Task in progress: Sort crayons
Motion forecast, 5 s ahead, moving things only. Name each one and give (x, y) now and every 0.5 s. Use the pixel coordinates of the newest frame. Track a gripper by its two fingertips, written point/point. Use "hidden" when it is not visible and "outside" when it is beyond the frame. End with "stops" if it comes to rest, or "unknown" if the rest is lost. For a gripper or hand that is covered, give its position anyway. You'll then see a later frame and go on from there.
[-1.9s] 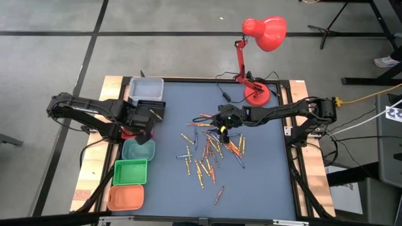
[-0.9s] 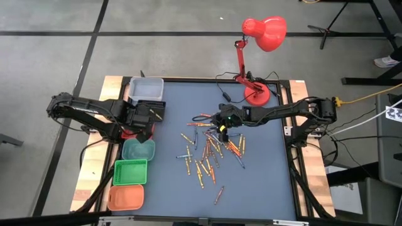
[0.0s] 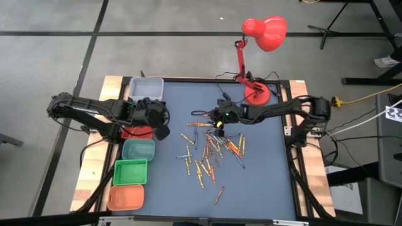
robot's left gripper: (167, 116)/(168, 118) (167, 116)/(169, 118) (170, 118)/(171, 120) (174, 125)/(175, 127) (188, 132)/(188, 134) (190, 132)/(190, 134) (190, 132)/(190, 134) (190, 133)/(190, 135) (189, 133)/(189, 134) (188, 133)/(188, 133) (170, 122)/(170, 123)
robot's right gripper: (207, 123)/(208, 117) (206, 127)/(207, 122) (207, 126)/(207, 123) (207, 125)/(207, 124) (201, 127)/(201, 126) (194, 131)/(193, 131) (192, 132)/(192, 132) (192, 132)/(192, 132) (192, 132)/(192, 132) (193, 132)/(192, 130) (198, 128)/(198, 123)

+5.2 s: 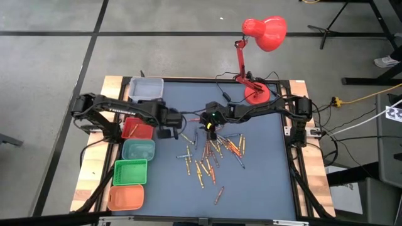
yellow crayon: (244, 146) (244, 146) (244, 146) (244, 146) hidden hidden hidden hidden hidden (223, 140) (214, 138)
robot's left gripper: (163, 116)/(163, 116) (148, 109)/(149, 110) (148, 108)/(149, 110) (156, 107)/(158, 110) (159, 107)/(161, 109) (162, 107)/(163, 109) (162, 107)/(164, 109) (162, 107)/(164, 109) (166, 106)/(168, 108) (178, 113)/(180, 115) (198, 131)/(197, 134)
robot's right gripper: (200, 129)/(200, 124) (202, 130)/(202, 125) (217, 134)/(217, 129) (233, 143)/(232, 138) (246, 145)/(247, 140) (245, 143)/(248, 140) (243, 144)/(246, 141) (245, 147)/(248, 144) (246, 145)/(247, 145) (239, 141)/(239, 141) (217, 138)/(217, 137)

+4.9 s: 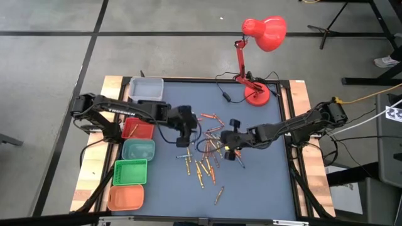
yellow crayon: (215, 138) (206, 134) (205, 131) (205, 131) (204, 131) (203, 131) hidden hidden hidden hidden (156, 115)
robot's left gripper: (197, 130)/(197, 133) (201, 133)/(200, 136) (206, 132)/(205, 135) (206, 132)/(205, 135) (205, 131)/(205, 132) (199, 131)/(199, 131) (170, 112)/(170, 113) (148, 109)/(148, 109) (150, 108)/(151, 110) (160, 106)/(162, 108) (170, 103)/(172, 105)
robot's right gripper: (220, 139)/(220, 138) (206, 136)/(206, 134) (206, 133)/(206, 132) (207, 133)/(207, 132) (207, 133)/(207, 132) (207, 136)/(208, 129) (210, 137)/(211, 130) (210, 131)/(211, 124) (212, 117)/(215, 111) (219, 117)/(222, 112) (223, 122)/(226, 117)

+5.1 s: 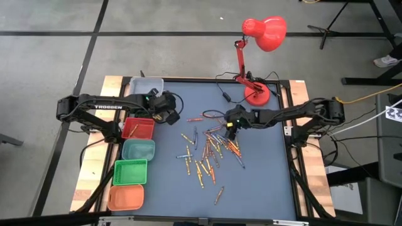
brown crayon: (214, 130) (214, 130) (214, 130) (214, 130) (214, 130) (208, 129) (197, 127) (194, 127) stops
robot's left gripper: (170, 103)/(173, 106) (171, 103)/(173, 106) (171, 103)/(173, 106) (171, 105)/(174, 108) (180, 116)/(182, 119) (186, 127)/(187, 131) (188, 126)/(189, 130) stops
robot's right gripper: (223, 126)/(225, 120) (221, 131)/(222, 125) (219, 134)/(219, 128) (219, 134)/(219, 129) (219, 132)/(219, 131) (210, 130)/(210, 130) (201, 128)/(201, 128) (198, 128)/(198, 128) (197, 129)/(197, 128) (197, 128)/(197, 127) (197, 127)/(197, 124)

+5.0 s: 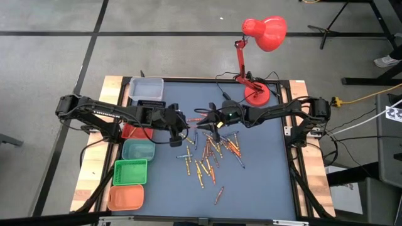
brown crayon: (193, 127) hidden hidden hidden (143, 153) stops
red crayon: (208, 116) (208, 116) (208, 116) (208, 116) (208, 116) (207, 118) (204, 119) (199, 120) stops
red crayon: hidden hidden hidden hidden hidden hidden hidden (200, 123) (194, 126) (192, 129) (192, 129)
robot's left gripper: (190, 127)/(190, 127) (172, 136)/(172, 136) (136, 145)/(136, 146) (135, 141)/(136, 143) (153, 136)/(155, 138) (165, 130)/(166, 134) (176, 127)/(177, 131) (184, 127)/(185, 130) (190, 126)/(190, 129) (190, 128)/(190, 131) (190, 130)/(190, 130)
robot's right gripper: (197, 127)/(197, 124) (206, 130)/(207, 124) (208, 127)/(210, 121) (215, 121)/(217, 116) (217, 121)/(219, 116) (217, 121)/(218, 119) (215, 122)/(215, 121) (200, 124)/(200, 123) (194, 129)/(194, 129) (191, 132)/(191, 131) (191, 132)/(191, 131)

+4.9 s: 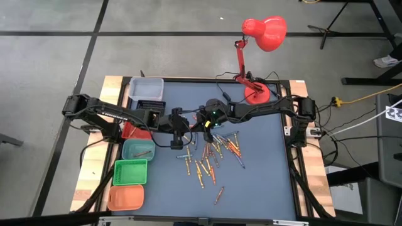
red crayon: (192, 129) (189, 129) (183, 122) (178, 117) (182, 118) hidden hidden hidden hidden hidden hidden
robot's left gripper: (190, 130)/(190, 130) (188, 127)/(188, 128) (175, 110)/(175, 110) (175, 104)/(175, 104) (179, 117)/(179, 117) (164, 99)/(164, 99) (148, 87)/(148, 88) (144, 87)/(144, 88) (143, 86)/(146, 89) (150, 89)/(153, 91) (174, 110)/(175, 113)
robot's right gripper: (191, 132)/(191, 131) (194, 131)/(194, 127) (203, 130)/(203, 125) (203, 130)/(204, 125) (196, 114)/(198, 110) (204, 114)/(206, 110) (202, 126)/(203, 121) (202, 134)/(203, 129) (206, 136)/(207, 131) (217, 137)/(217, 132) (234, 138)/(235, 133)

